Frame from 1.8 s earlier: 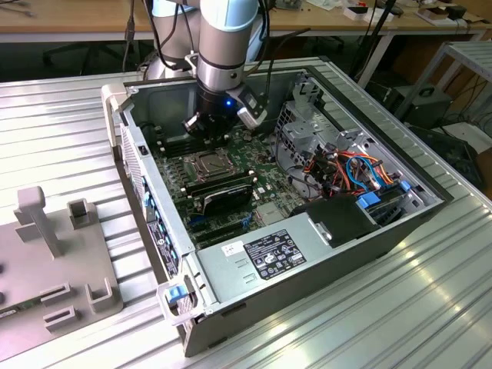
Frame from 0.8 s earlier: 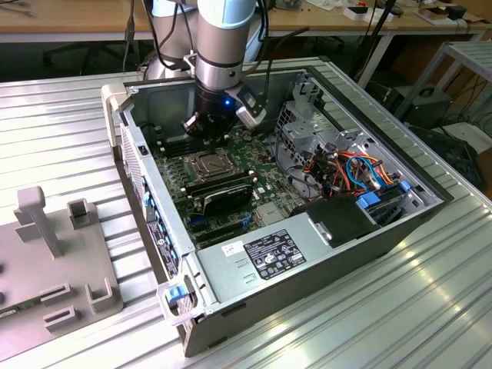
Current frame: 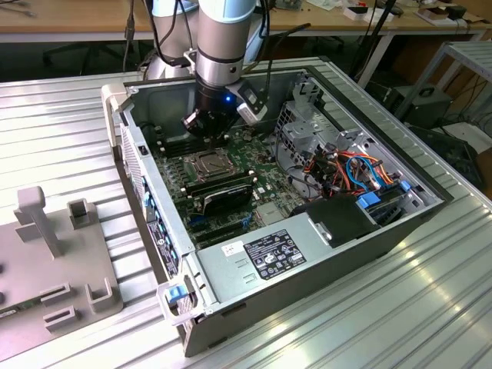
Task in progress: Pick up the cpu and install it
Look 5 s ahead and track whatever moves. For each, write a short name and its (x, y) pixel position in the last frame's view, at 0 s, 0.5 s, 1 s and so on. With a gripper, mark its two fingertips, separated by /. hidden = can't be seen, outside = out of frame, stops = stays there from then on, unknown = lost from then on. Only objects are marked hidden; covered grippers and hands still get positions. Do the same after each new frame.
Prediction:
gripper: (211, 145)/(211, 145) (212, 147)/(211, 147) (214, 151)/(213, 151) (216, 155)/(216, 155) (217, 156)/(216, 156) stops

